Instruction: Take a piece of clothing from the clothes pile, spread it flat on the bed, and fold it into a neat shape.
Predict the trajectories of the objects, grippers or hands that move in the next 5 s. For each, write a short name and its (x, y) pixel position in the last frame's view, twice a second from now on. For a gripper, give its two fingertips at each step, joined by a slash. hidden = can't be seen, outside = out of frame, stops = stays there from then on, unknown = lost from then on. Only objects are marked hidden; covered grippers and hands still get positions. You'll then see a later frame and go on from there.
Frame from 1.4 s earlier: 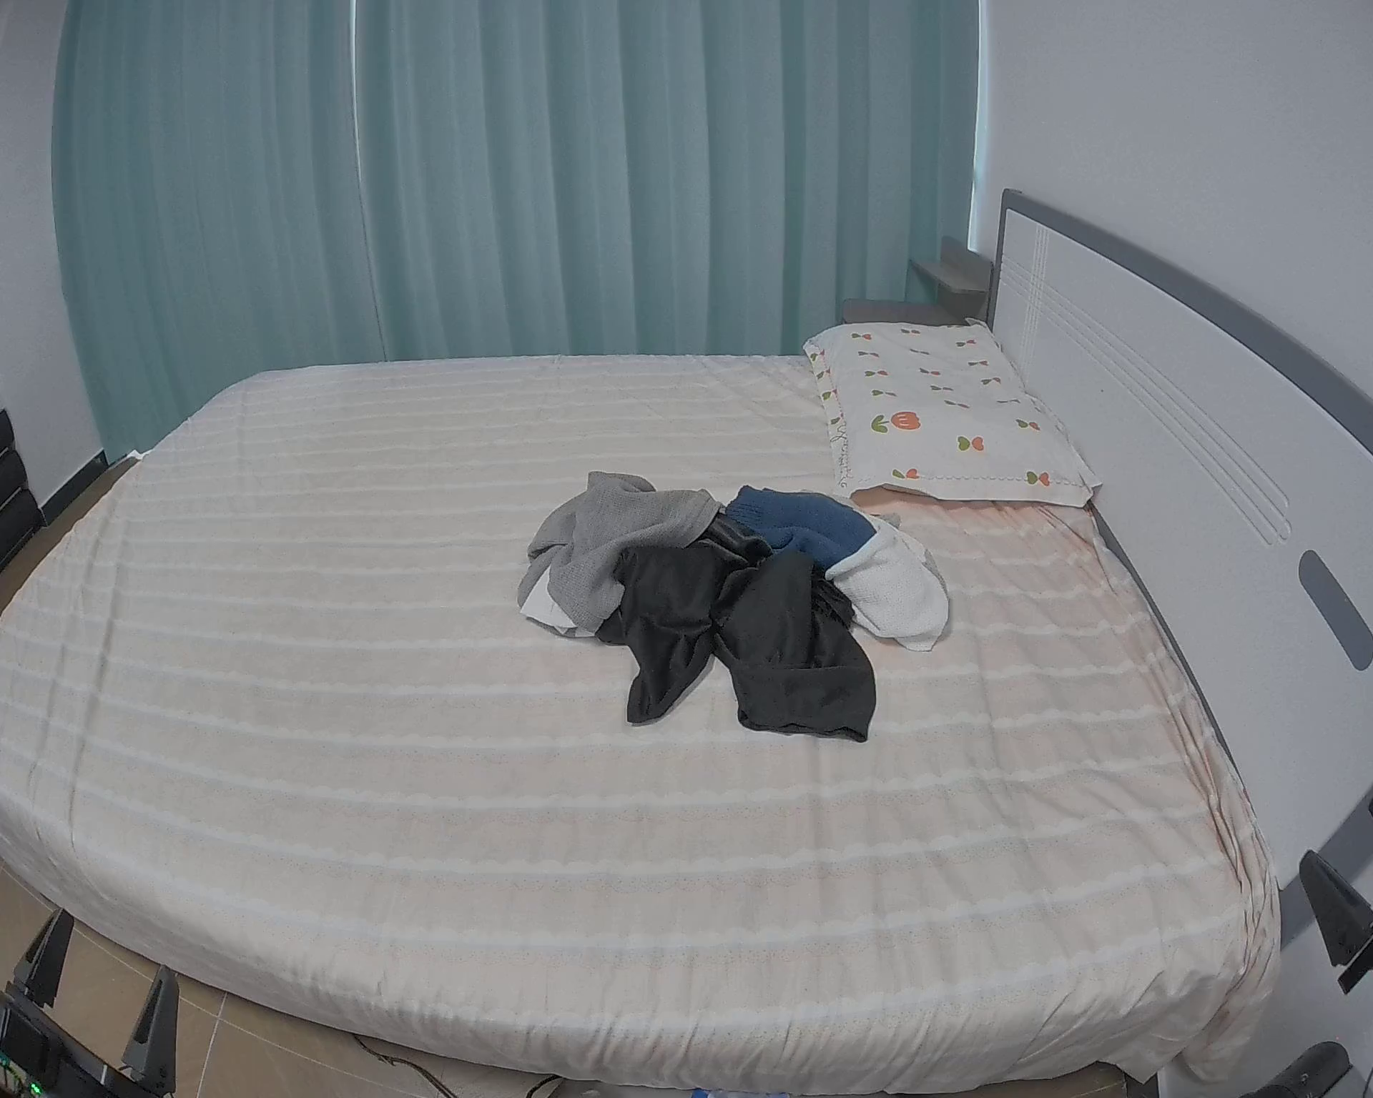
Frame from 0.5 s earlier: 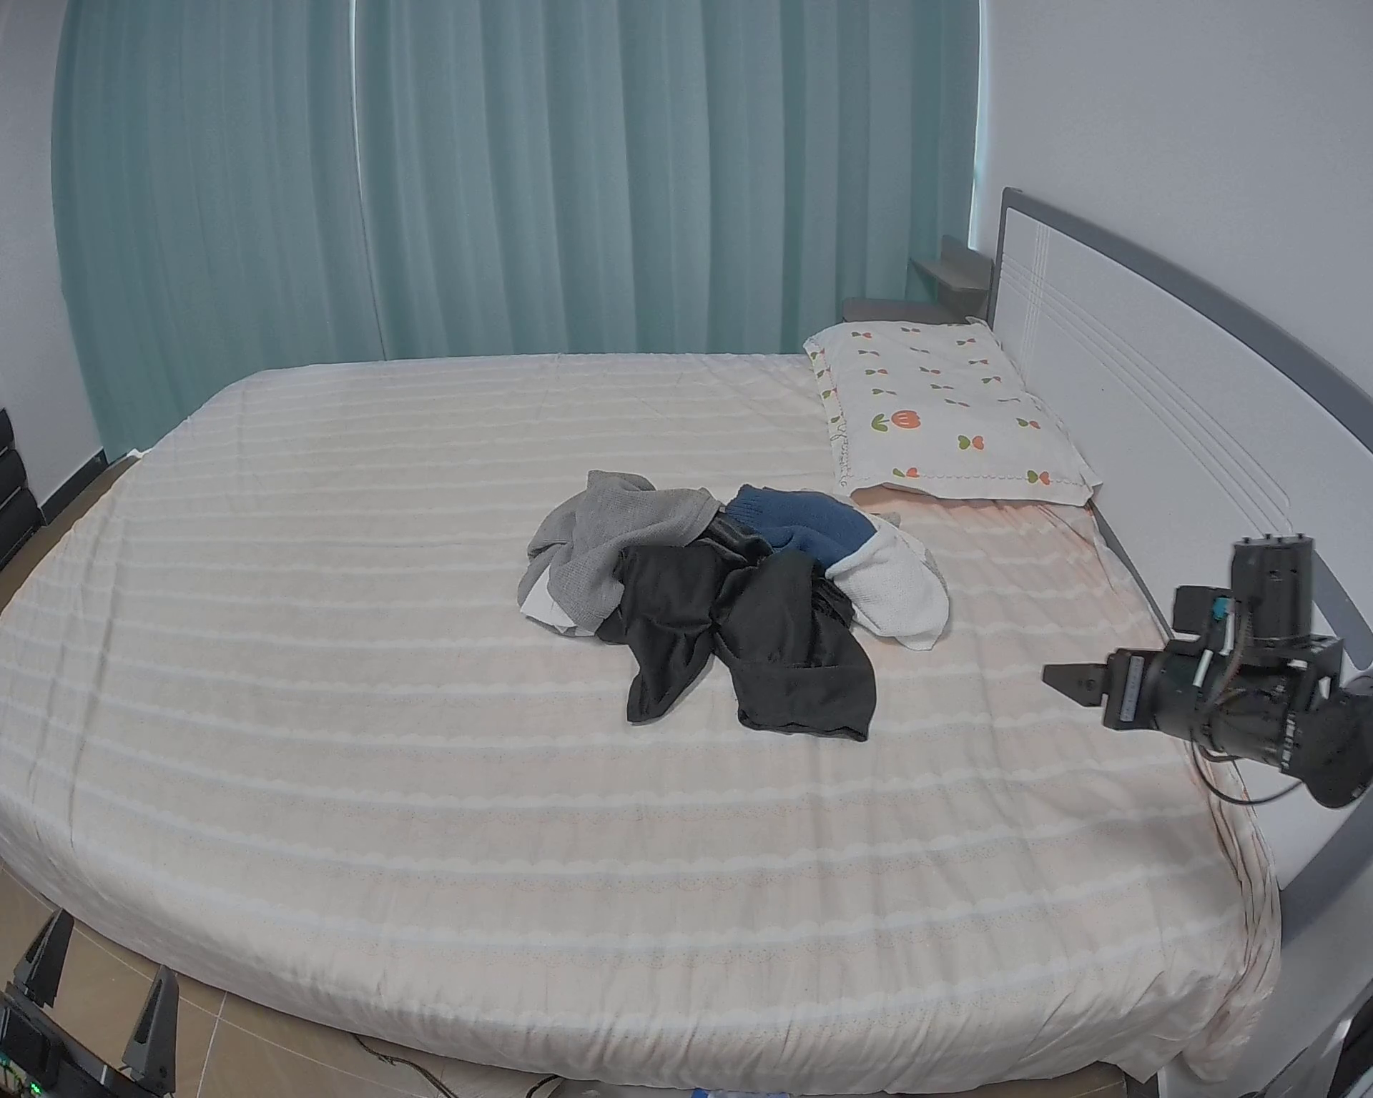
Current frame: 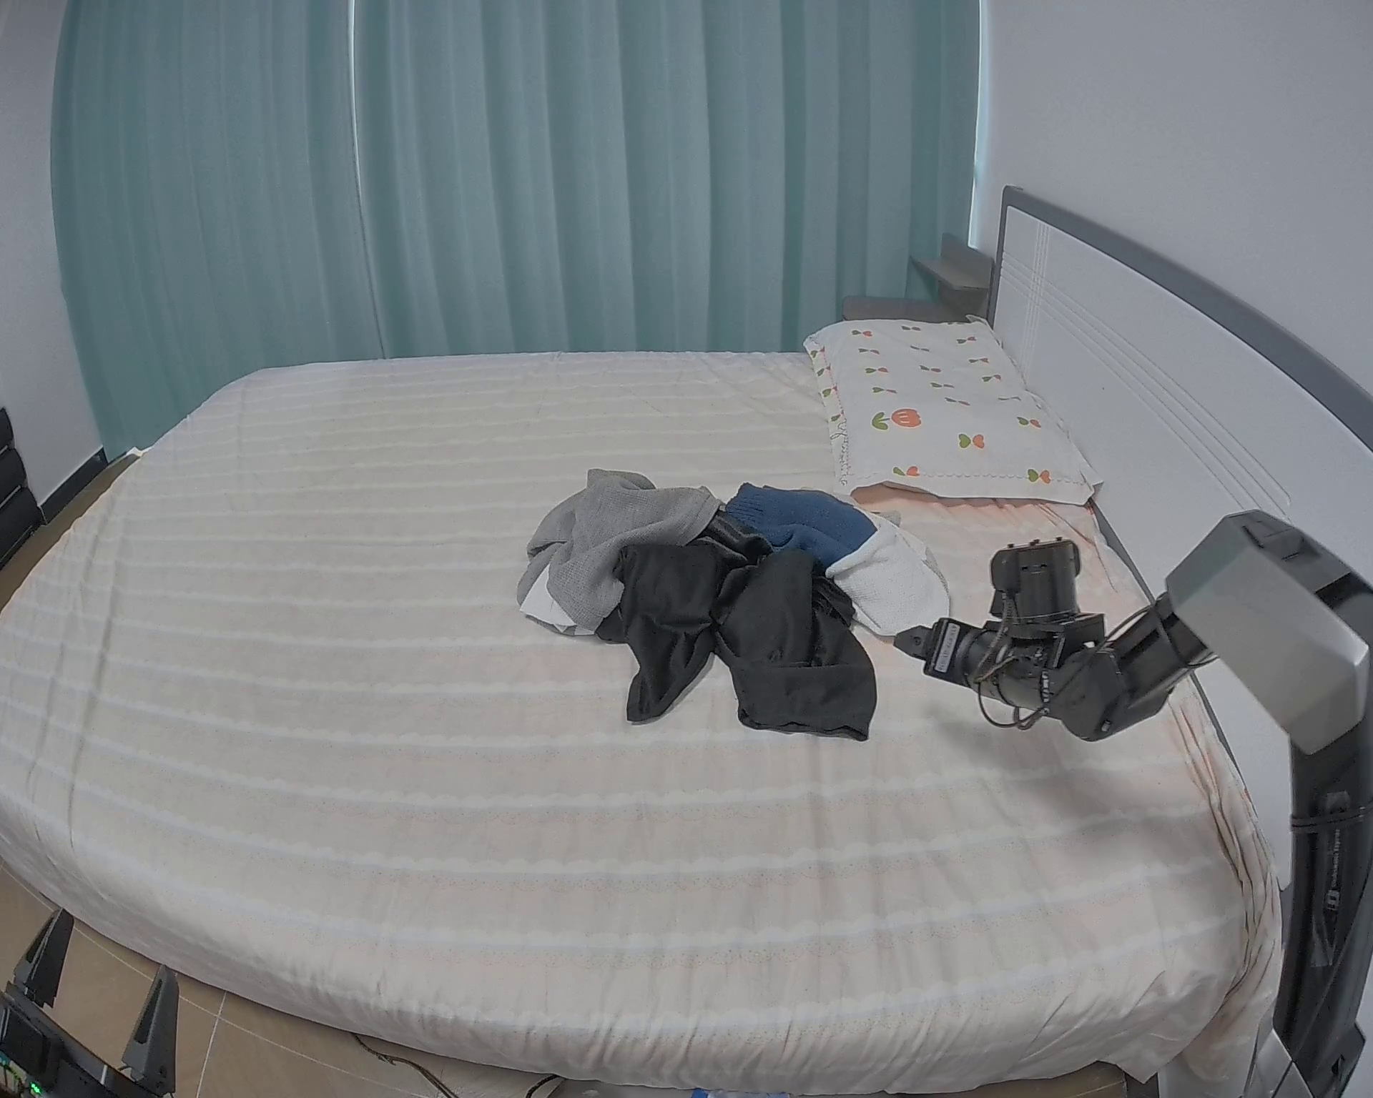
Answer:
black T-shirt: (749, 635) (749, 635) (749, 635) (749, 637) (760, 651) (829, 679) (892, 699) (900, 688) stops
robot's left gripper: (71, 915)/(169, 971) (71, 915)/(168, 971) (71, 915)/(169, 971) (71, 915)/(168, 971) (71, 915)/(169, 971) (64, 908)/(160, 965) (44, 773)/(128, 832) (278, 744)/(383, 792) (496, 773)/(606, 806) (627, 755)/(727, 777) (646, 726)/(740, 740)
robot's right gripper: (904, 631)/(982, 658) (818, 681)/(893, 710) (819, 687)/(856, 702) (845, 707)/(849, 710) (892, 723)/(896, 726) (1024, 624)/(1027, 627) (1098, 525)/(1099, 530) (1088, 506)/(1089, 511) (1075, 505)/(1077, 509) (1072, 500)/(1073, 505) (1075, 489)/(1076, 494)

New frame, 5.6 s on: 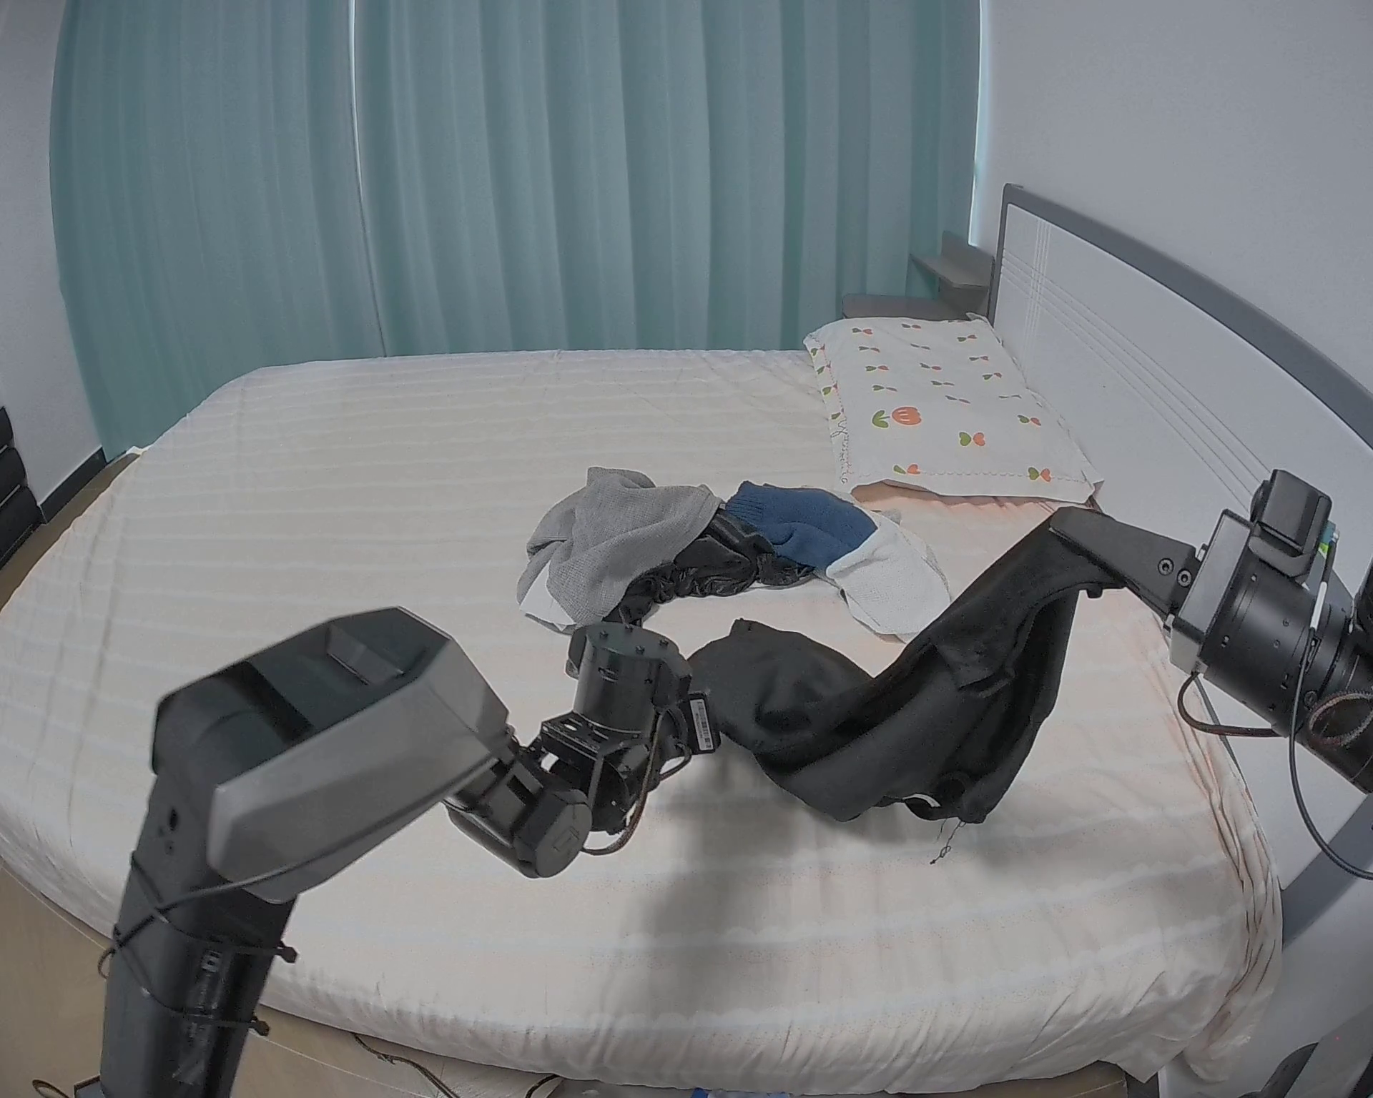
black T-shirt: (903, 695) (880, 590) (777, 682) (772, 785) (765, 777) (765, 770) (793, 758) (825, 746) (835, 745) (842, 743) (847, 743)
robot's left gripper: (671, 696)/(676, 696) (577, 518)/(583, 515) (496, 504)/(502, 500) (557, 712)/(562, 708) (550, 774)/(555, 770) (530, 746)/(534, 742) (525, 722)/(529, 717) (516, 713)/(520, 708) stops
robot's right gripper: (1070, 501)/(1072, 506) (1063, 225)/(1065, 231) (1024, 334)/(1027, 339) (950, 610)/(954, 614) (946, 653)/(950, 657) (956, 650)/(960, 653) (971, 607)/(975, 611) (989, 578)/(992, 582) (991, 566)/(994, 570) (991, 541)/(994, 545) (982, 552)/(985, 556)

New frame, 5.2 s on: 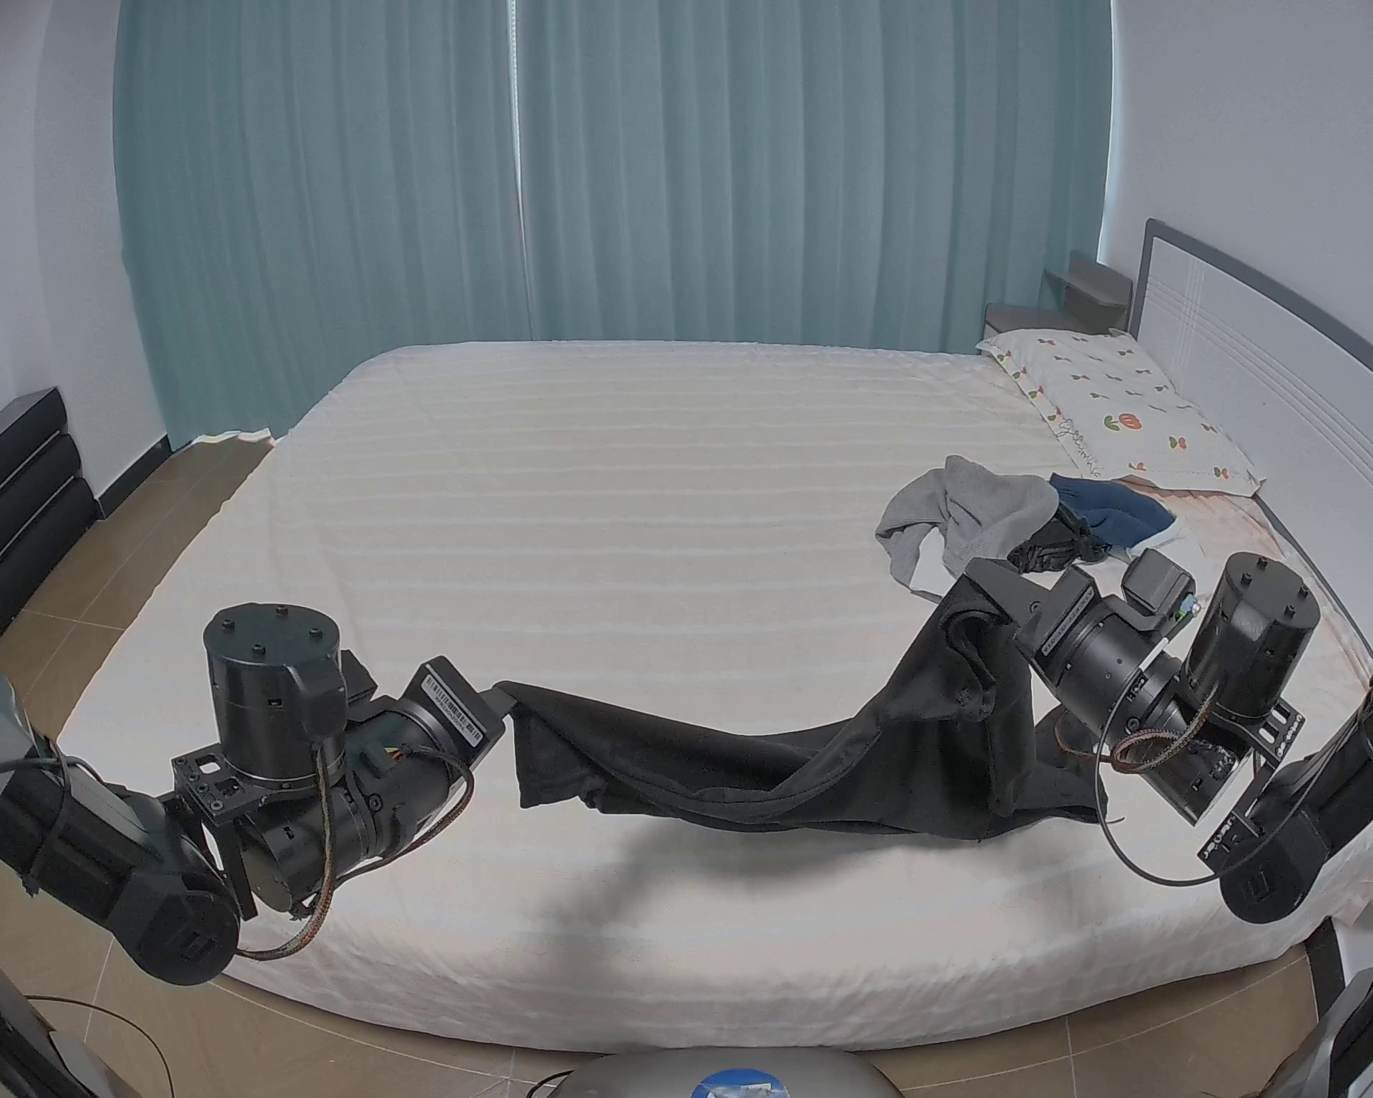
black T-shirt: (847, 744) (848, 747) (850, 742) (843, 728) (820, 695) (797, 694) (782, 756) (777, 817) (777, 856) stops
robot's left gripper: (508, 703)/(512, 698) (513, 712)/(517, 707) (521, 712)/(525, 707) (433, 664)/(438, 659) (385, 441)/(389, 433) (482, 484)/(487, 478) (557, 538)/(561, 533) (586, 619)/(595, 607) (522, 703)/(577, 632) (513, 725)/(572, 658) (546, 704)/(602, 637)
robot's right gripper: (981, 555)/(984, 559) (987, 554)/(990, 558) (1019, 553)/(1022, 557) (1173, 429)/(1174, 435) (1252, 90)/(1255, 98) (1060, 224)/(1064, 229) (989, 333)/(993, 337) (932, 465)/(941, 472) (919, 554)/(981, 595) (972, 578)/(1020, 632) (1021, 616)/(1045, 685)

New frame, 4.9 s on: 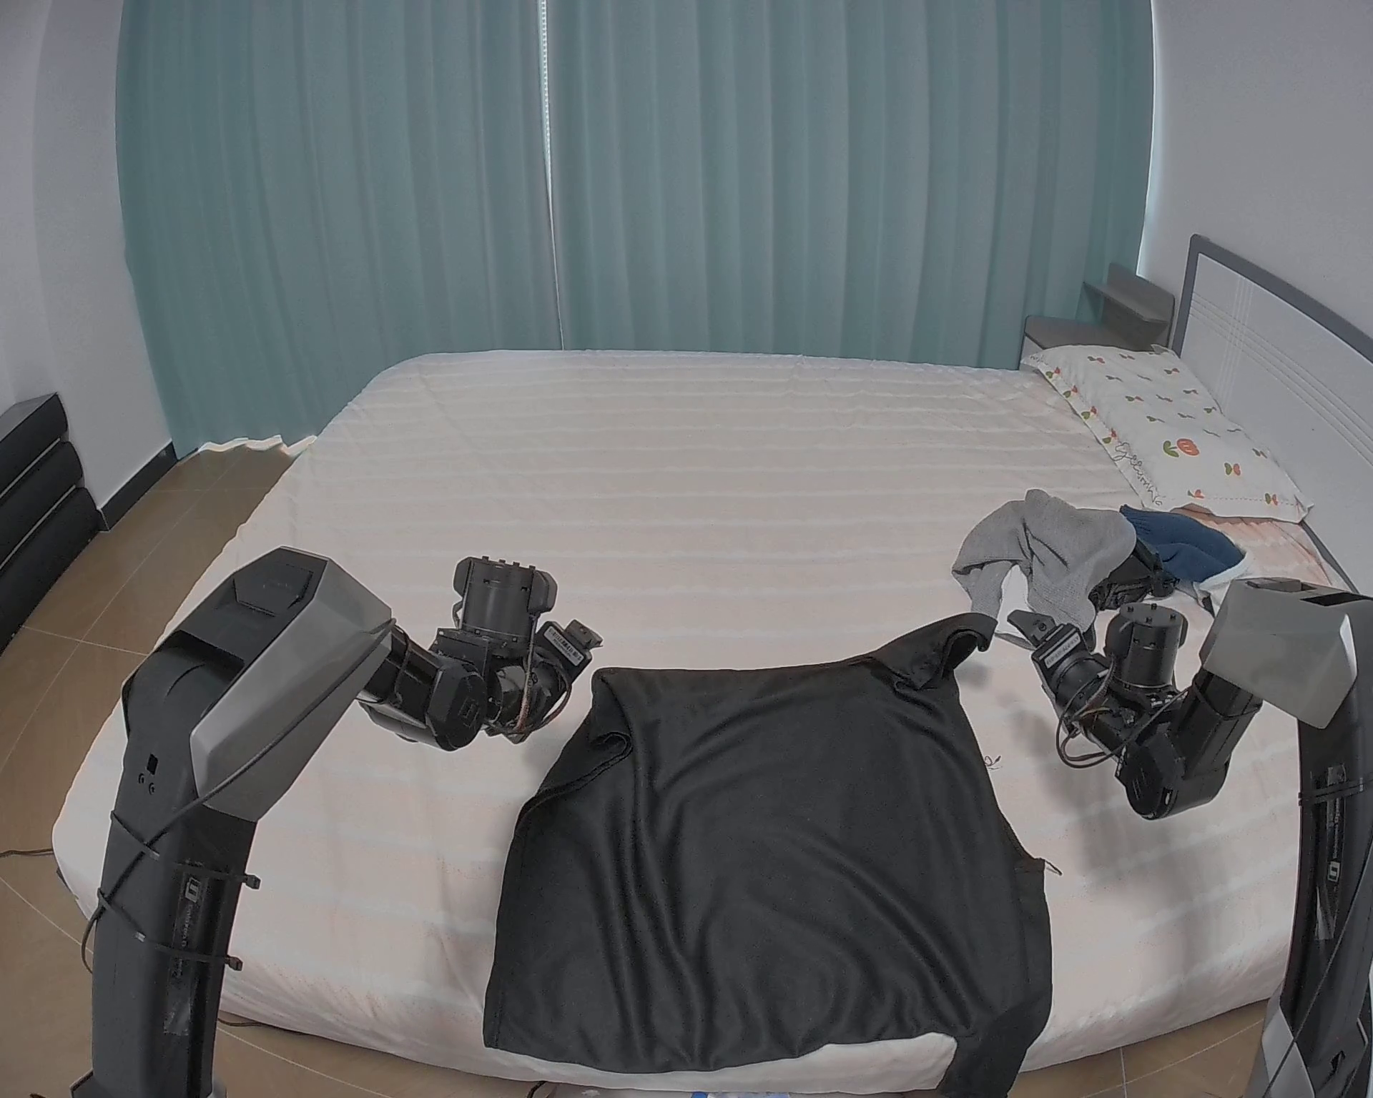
black T-shirt: (777, 856) (777, 856) (777, 856) (777, 856) (777, 856) (777, 856) (771, 854) (757, 851) (746, 845) stops
robot's left gripper: (537, 712)/(594, 645) (566, 718)/(623, 654) (601, 725)/(605, 723) (575, 684)/(579, 681) (574, 733)/(628, 687) (592, 743)/(655, 700) (570, 680)/(574, 677) (525, 635)/(528, 631) (462, 605)/(464, 602) (454, 625)/(462, 616) (426, 670)/(470, 606)
robot's right gripper: (1017, 609)/(1048, 675) (1012, 643)/(1036, 710) (1008, 655)/(1033, 722) (1008, 656)/(1033, 723) (1008, 656)/(1032, 722) (1008, 655)/(1032, 721) (1008, 654)/(1032, 721) (1008, 654)/(1032, 721) (1006, 655)/(1032, 720) (971, 657)/(1014, 710) (895, 635)/(950, 685)

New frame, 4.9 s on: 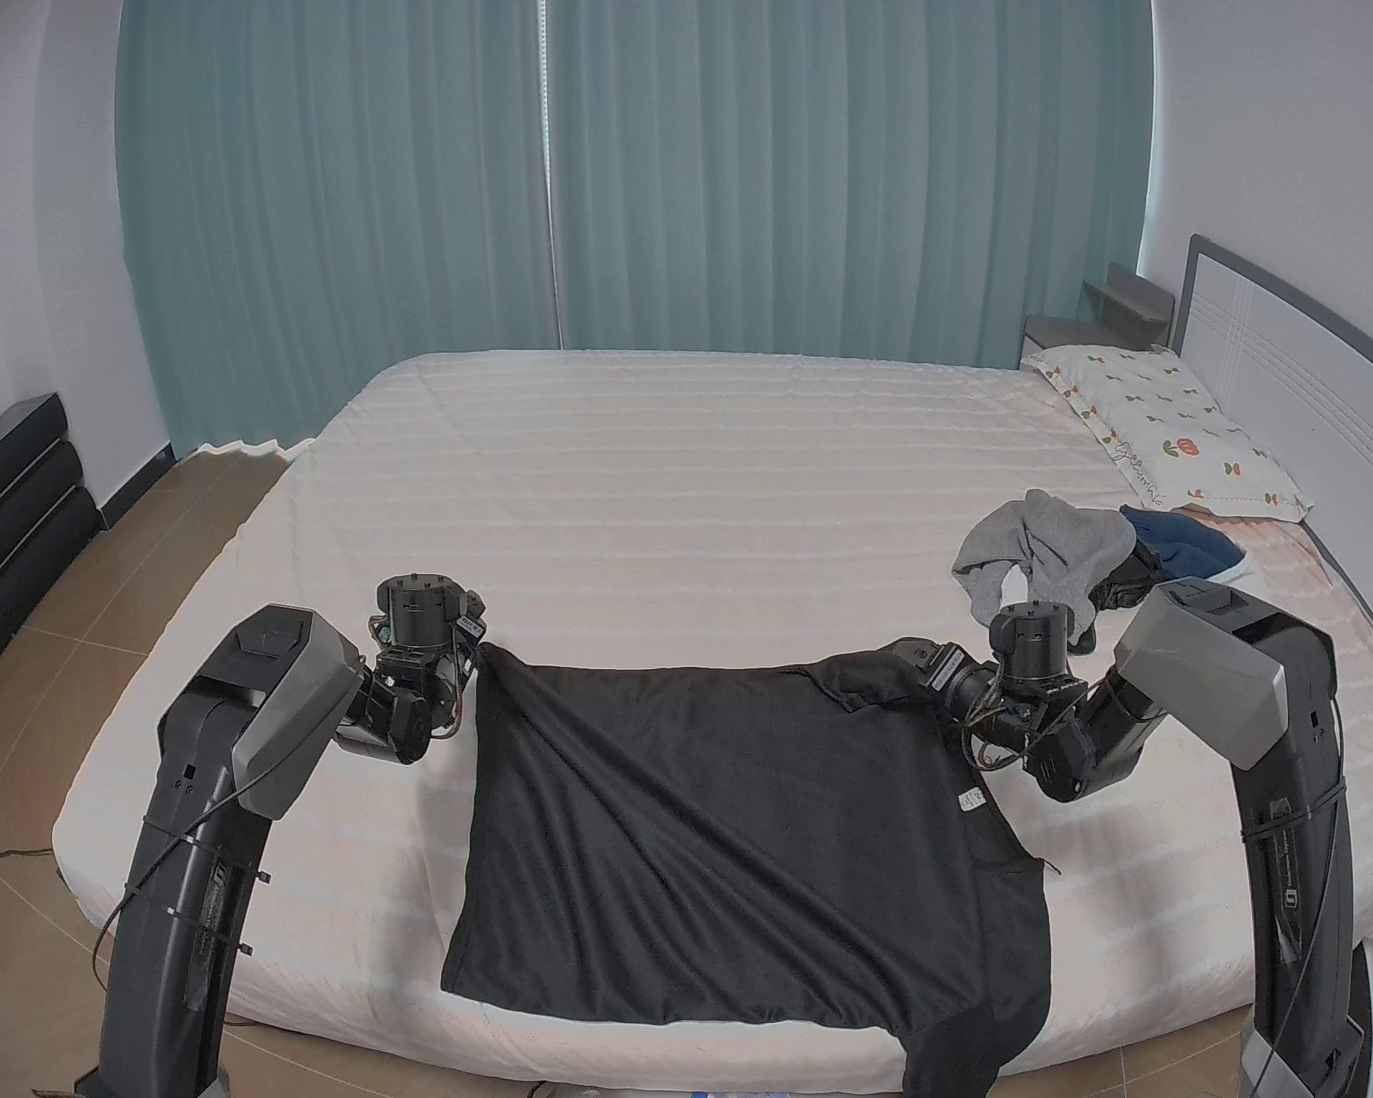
black T-shirt: (744, 845) (744, 845) (744, 843) (744, 843) (744, 843) (748, 839) (753, 832) (758, 825) stops
robot's left gripper: (428, 663)/(472, 600) (422, 671)/(466, 604) (422, 669)/(465, 602) (423, 673)/(467, 606) (424, 677)/(468, 610) (423, 681)/(468, 616) (423, 680)/(468, 615) (425, 681)/(470, 615) (439, 685)/(488, 625) (463, 694)/(519, 641) (486, 653)/(489, 650)
robot's right gripper: (907, 641)/(961, 691) (881, 645)/(926, 683) (907, 581)/(910, 584) (860, 579)/(912, 618) (909, 603)/(965, 647) (917, 639)/(972, 686) (945, 659)/(948, 661) (984, 571)/(987, 574) (982, 603)/(985, 606) (978, 615)/(981, 618) (992, 592)/(994, 594)

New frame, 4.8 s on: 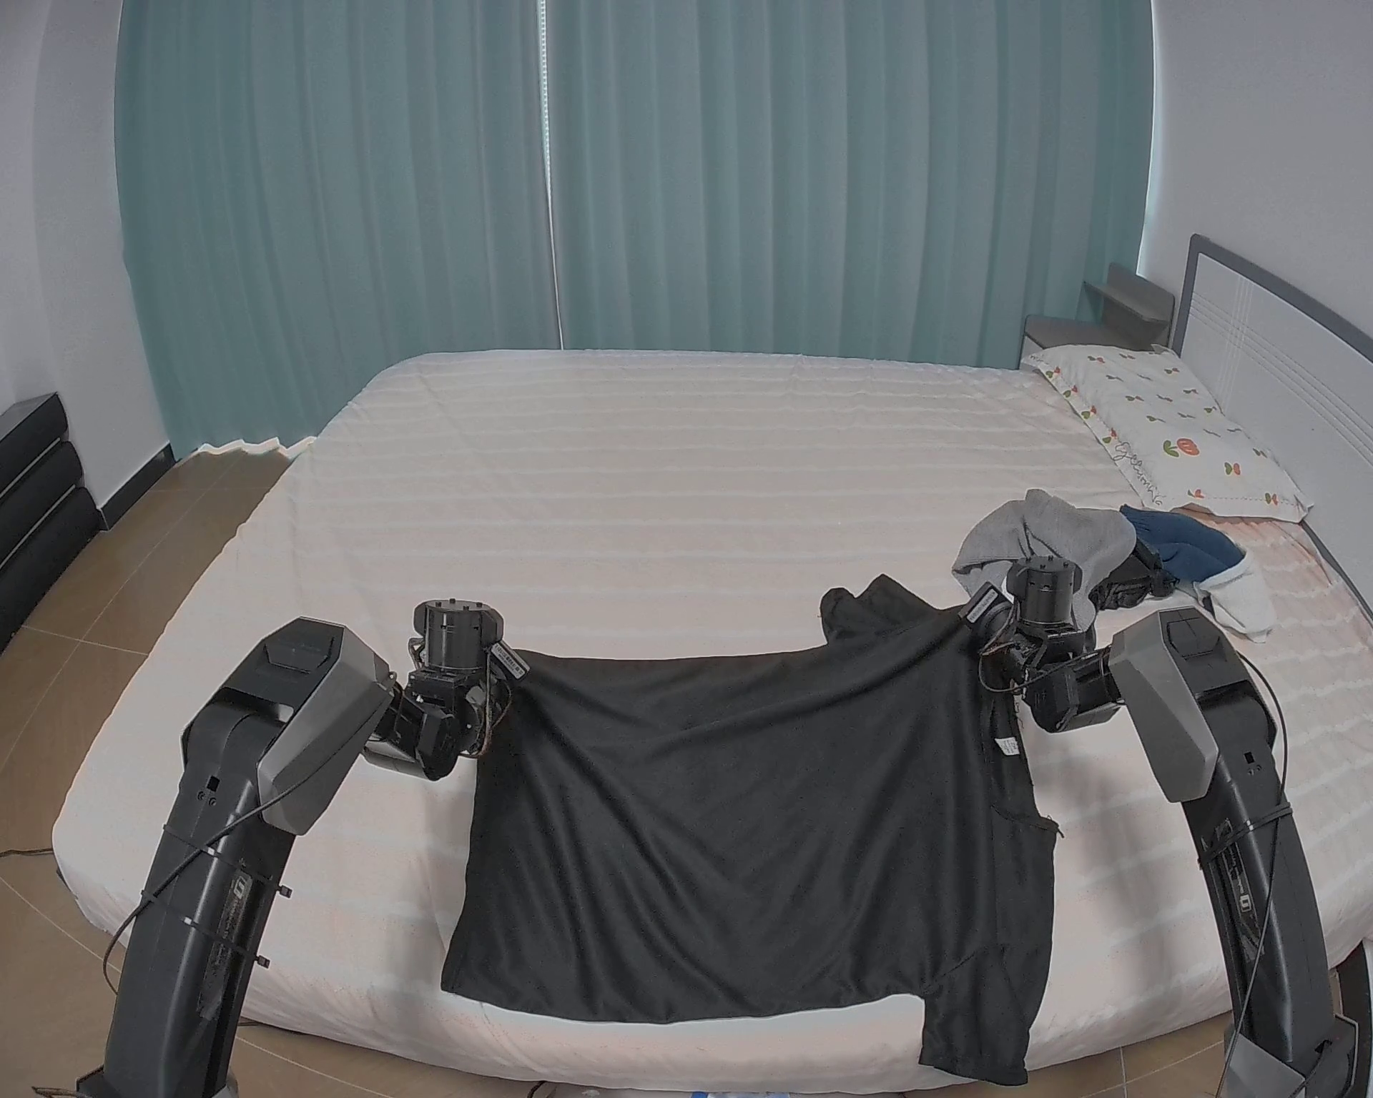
black T-shirt: (759, 826) (761, 808) (762, 800) (762, 804) (762, 804) (762, 795) (764, 770) (763, 760) (762, 754) stops
robot's left gripper: (487, 674)/(495, 667) (464, 625)/(467, 622) (460, 643)/(470, 631) (436, 685)/(486, 626) (417, 719)/(477, 659) (418, 839)/(480, 775) (444, 881)/(506, 815) (451, 891)/(518, 831) (454, 882)/(529, 832) (464, 876)/(501, 853) (430, 893)/(434, 891)
robot's right gripper: (988, 599)/(991, 601) (1004, 566)/(1007, 569) (990, 588)/(1000, 598) (990, 598)/(1040, 644) (1019, 659)/(1073, 706) (1036, 757)/(1090, 800) (1035, 844)/(1087, 882) (1032, 851)/(1084, 890) stops

